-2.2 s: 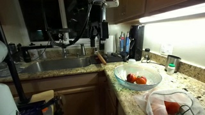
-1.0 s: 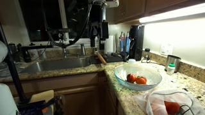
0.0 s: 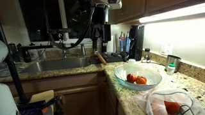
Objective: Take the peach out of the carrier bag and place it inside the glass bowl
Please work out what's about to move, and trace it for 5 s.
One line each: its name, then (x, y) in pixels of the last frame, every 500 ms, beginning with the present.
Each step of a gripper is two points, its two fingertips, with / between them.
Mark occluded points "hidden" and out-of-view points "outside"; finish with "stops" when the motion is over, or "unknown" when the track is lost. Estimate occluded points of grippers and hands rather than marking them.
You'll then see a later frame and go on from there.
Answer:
gripper: (103, 52)/(95, 49) (109, 52)/(100, 49) (115, 55)/(106, 52) (120, 63)/(112, 58) (125, 66)/(117, 60) (127, 67)/(118, 61) (135, 73)/(126, 65) (145, 87)/(135, 74) (159, 97)/(146, 80) (172, 103)/(156, 85) (182, 103)/(165, 85)

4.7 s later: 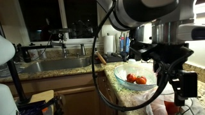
gripper: (178, 104)/(160, 86) (184, 101)/(167, 84) (182, 101)/(166, 84) (176, 104)/(163, 87) (188, 109)/(172, 92) outside/(176, 98) outside/(176, 104) outside/(180, 111) (181, 113)/(180, 111) (179, 113)/(178, 111) (178, 108)/(177, 106)

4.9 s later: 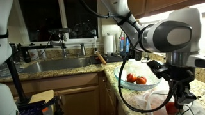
gripper: (179, 109)/(178, 107) (177, 105)/(176, 104) (177, 111)/(176, 110) (180, 109)/(179, 107) (180, 104)/(179, 103) (178, 104)/(177, 102) (176, 102)/(175, 101) (175, 102)/(174, 100) (174, 104)/(169, 96) (174, 106)/(165, 90) (175, 108)/(165, 92)

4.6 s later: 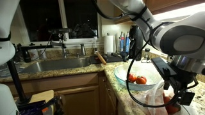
gripper: (174, 106)/(165, 90) (175, 109)/(165, 93) (174, 113)/(165, 96) (178, 113)/(168, 96) (179, 112)/(169, 96) (177, 111)/(170, 98) (178, 109)/(172, 99) (178, 109)/(173, 100) (180, 110)/(174, 100) (181, 109)/(175, 100) (183, 110)/(177, 100)

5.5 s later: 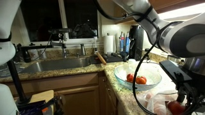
red peach: (176, 108) (174, 108) (169, 107) (169, 107) (170, 104) (173, 99) (173, 93) (167, 87) (161, 81) (154, 78) (151, 77)
gripper: (187, 113)/(180, 103) (186, 113)/(178, 103) (180, 111)/(173, 101) (179, 111)/(172, 101) (181, 109)/(173, 98) (184, 104)/(176, 94) (187, 94)/(177, 84) (181, 84)/(172, 76) (171, 82)/(163, 74) (163, 80)/(156, 72) (159, 79)/(151, 71)

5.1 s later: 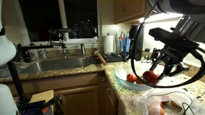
red peach: (151, 77) (149, 77) (146, 74) (144, 72) (143, 77) (144, 78) (146, 79) (147, 80) (147, 80) (145, 82) (134, 83)
gripper: (159, 79)/(151, 71) (156, 78)/(149, 70) (154, 75)/(147, 68) (150, 73)/(144, 66) (150, 79)/(143, 72) (151, 79)/(145, 73) (154, 80)/(147, 73) (154, 80)/(147, 74) (153, 81)/(147, 75) (154, 83)/(148, 77) (157, 82)/(147, 73)

